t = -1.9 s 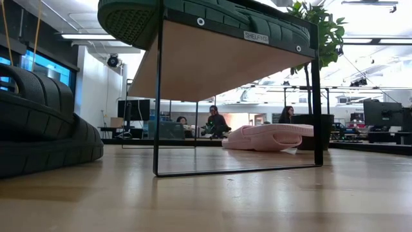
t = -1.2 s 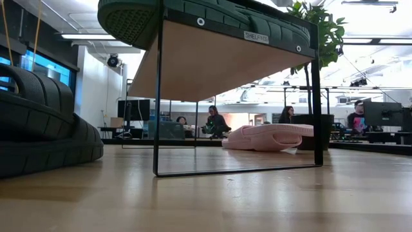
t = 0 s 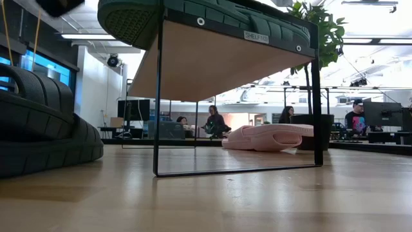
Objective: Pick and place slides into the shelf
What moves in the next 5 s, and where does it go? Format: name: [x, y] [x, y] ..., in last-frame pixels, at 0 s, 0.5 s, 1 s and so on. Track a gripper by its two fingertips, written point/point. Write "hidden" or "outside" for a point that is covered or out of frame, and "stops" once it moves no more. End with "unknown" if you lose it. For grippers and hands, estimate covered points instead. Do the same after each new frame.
black slide sandal: [33, 126] [33, 126] [33, 126] [33, 126] [33, 126] [33, 126] [33, 126] [33, 127] [32, 126] [32, 124] [30, 113]
robot's left gripper: outside outside outside [42, 24]/outside [34, 31]/[11, 0] [28, 28]/outside [23, 34]/outside [14, 34]/outside [3, 20]/[1, 17] outside [3, 3]/[3, 2]

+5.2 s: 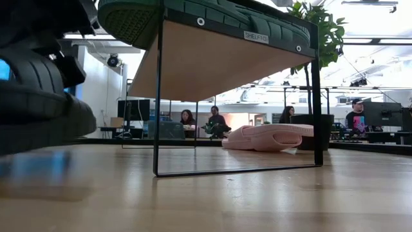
black slide sandal: [27, 104] [24, 57] [12, 43] [43, 11] [79, 0] hidden hidden hidden hidden hidden hidden

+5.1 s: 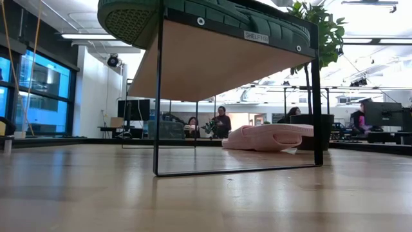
black slide sandal: hidden hidden [183, 35] [180, 44] [178, 51] [177, 57] [176, 62] [175, 65] [174, 69] [173, 72] [173, 74]
robot's left gripper: outside outside [195, 13]/[195, 13] [190, 23]/[190, 23] [194, 26]/[194, 26] [194, 31]/[194, 31] [193, 35]/[193, 35] [191, 36]/[191, 36] [189, 37]/[192, 35] [187, 38]/[193, 34] [184, 39]/[190, 36]

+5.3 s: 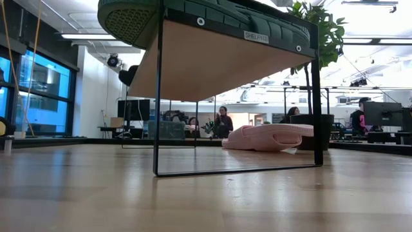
robot's left gripper: [182, 37]/[188, 34] [168, 32]/[174, 30] outside outside outside outside outside outside outside outside outside
robot's right gripper: outside outside outside outside outside outside outside [312, 13]/[312, 14] [328, 47]/[328, 48] [318, 71]/[318, 72] [307, 64]/[307, 65]

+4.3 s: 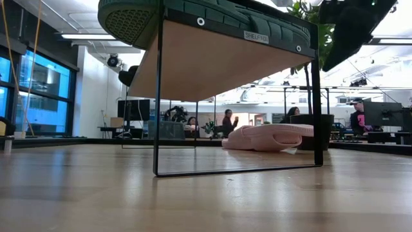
robot's right gripper: [323, 70]/[323, 70] [311, 67]/[311, 67] [302, 61]/[303, 62] [295, 54]/[296, 55] [291, 58]/[291, 59] [278, 77]/[278, 78] [266, 89]/[267, 90] [256, 96]/[258, 99] [251, 102]/[254, 105] [255, 105]/[258, 108] [259, 109]/[262, 112]

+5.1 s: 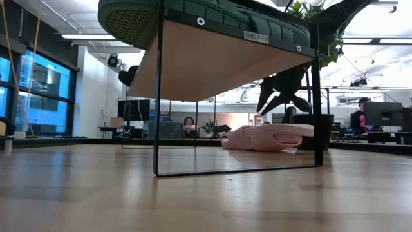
pink slide sandal: [269, 138] [269, 138] [269, 138] [269, 138] [269, 139] [267, 139] [267, 139] [267, 139] [270, 138] [277, 137] [283, 133]
robot's right gripper: [258, 111]/[261, 114] [251, 114]/[255, 118] [253, 118]/[257, 122] [250, 120]/[255, 124] [248, 124]/[253, 128] [249, 123]/[253, 127] [250, 124]/[253, 127] [252, 125]/[252, 126] [253, 123]/[253, 123] [261, 117]/[261, 117] [269, 109]/[269, 109]

